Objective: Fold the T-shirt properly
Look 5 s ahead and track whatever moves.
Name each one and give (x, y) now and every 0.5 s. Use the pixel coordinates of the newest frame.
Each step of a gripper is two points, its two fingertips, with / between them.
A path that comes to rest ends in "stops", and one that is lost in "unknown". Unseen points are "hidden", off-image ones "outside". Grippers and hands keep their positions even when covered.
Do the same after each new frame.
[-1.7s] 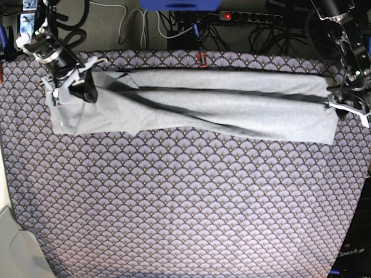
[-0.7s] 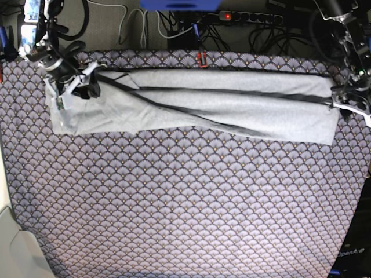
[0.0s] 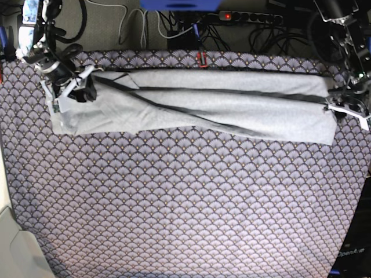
grey T-shirt with black lettering: (192, 104) (192, 104) (191, 104) (191, 104) (191, 104) (191, 104) (191, 104) (191, 104) (185, 103) (172, 103) (161, 103)
robot's left gripper: (350, 115)/(337, 121) (338, 114)/(325, 121) (334, 110)/(320, 116) (334, 107)/(320, 113) (325, 109)/(324, 110) (326, 109)/(325, 110) (334, 108)/(319, 115) (327, 110)/(314, 116) (315, 113)/(312, 114) (275, 133)/(271, 134) (205, 127)/(202, 126)

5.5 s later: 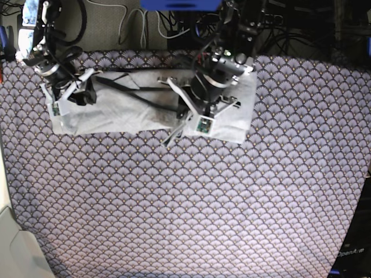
robot's left gripper: (180, 116)/(176, 115) (164, 127)/(160, 125) (155, 119)/(151, 118) (155, 119)/(145, 115) (189, 136)/(169, 131) (208, 118)/(189, 115) (212, 119)/(194, 116) (212, 119)/(194, 116) (212, 119)/(194, 116) (214, 131)/(195, 127) (215, 147)/(194, 143)
robot's right gripper: (95, 102)/(87, 103) (95, 99)/(87, 101) (94, 99)/(86, 101) (94, 99)/(86, 101) (80, 110)/(72, 111) (59, 126)/(46, 129) (58, 115)/(45, 115) (61, 113)/(49, 111) (60, 109)/(49, 108) (68, 108)/(64, 108) (65, 112)/(63, 112)

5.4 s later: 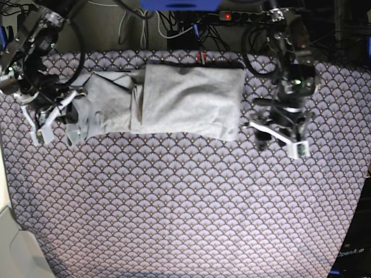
grey T-shirt with black lettering: (157, 103) (177, 105) (191, 106) (196, 106) (197, 105) (196, 104) (195, 103) (195, 102) (195, 101) (195, 101) (198, 104)
robot's left gripper: (275, 146)/(257, 148) (318, 132)/(301, 136) (334, 124)/(318, 130) (332, 120)/(316, 125) (331, 120)/(314, 126) (328, 116)/(312, 121) (350, 108)/(334, 114) (354, 102)/(339, 108) (353, 103)/(338, 109) (353, 106)/(338, 112) (353, 106)/(338, 112)
robot's right gripper: (75, 119)/(72, 120) (140, 126)/(138, 127) (201, 121)/(199, 123) (225, 124)/(223, 125) (239, 113)/(235, 117) (247, 117)/(237, 128) (217, 140)/(206, 150) (224, 129)/(215, 140) (220, 119)/(211, 131) (218, 127)/(217, 129) (221, 132)/(220, 133)

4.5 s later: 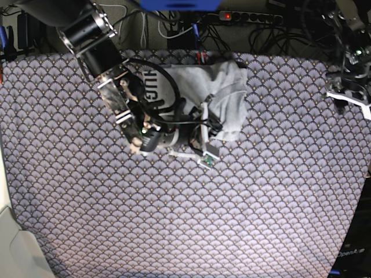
robot's right gripper: (218, 127)/(217, 129) (221, 132)/(220, 133) (218, 140)/(217, 141) (214, 138)/(212, 139) (216, 137)/(214, 139) (217, 132)/(215, 135) (216, 126)/(214, 128) (219, 123)/(212, 132) (193, 165)/(182, 173) (175, 129)/(170, 132) (171, 124)/(170, 125)

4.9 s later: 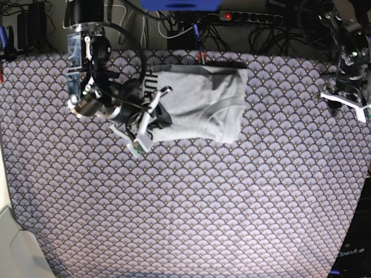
grey T-shirt with black lettering: (195, 104) (194, 104) (194, 104) (194, 104) (193, 104) (192, 105) (180, 118) (168, 131) stops
robot's left gripper: (347, 109)/(331, 115) (347, 109)/(331, 115) (334, 104)/(327, 106) (268, 85)/(268, 85) (247, 68)/(246, 68) (239, 84)/(238, 84) (220, 122)/(220, 121) (203, 157)/(203, 157) (195, 170)/(195, 170) (257, 196)/(257, 196) (346, 103)/(345, 103)
robot's right gripper: (169, 123)/(168, 124) (170, 119)/(169, 120) (127, 152)/(126, 152) (109, 145)/(108, 145) (107, 143)/(106, 143) (103, 142)/(102, 142) (117, 137)/(116, 137) (116, 136)/(115, 136) (137, 107)/(136, 107) (119, 105)/(118, 106) (87, 82)/(86, 83)

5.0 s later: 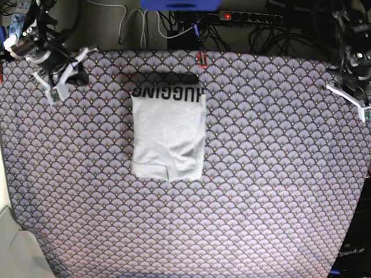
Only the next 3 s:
robot's left gripper: (346, 103)/(345, 103) (310, 53)/(310, 53) (303, 49)/(302, 49) (300, 46)/(300, 46) (266, 28)/(266, 28) (264, 8)/(264, 8) (270, 1)/(269, 1)
robot's right gripper: (87, 82)/(86, 83) (118, 111)/(116, 112) (166, 102)/(165, 103) (156, 106)/(155, 107) (125, 70)/(124, 71) (69, 34)/(68, 35) (85, 3)/(84, 3)

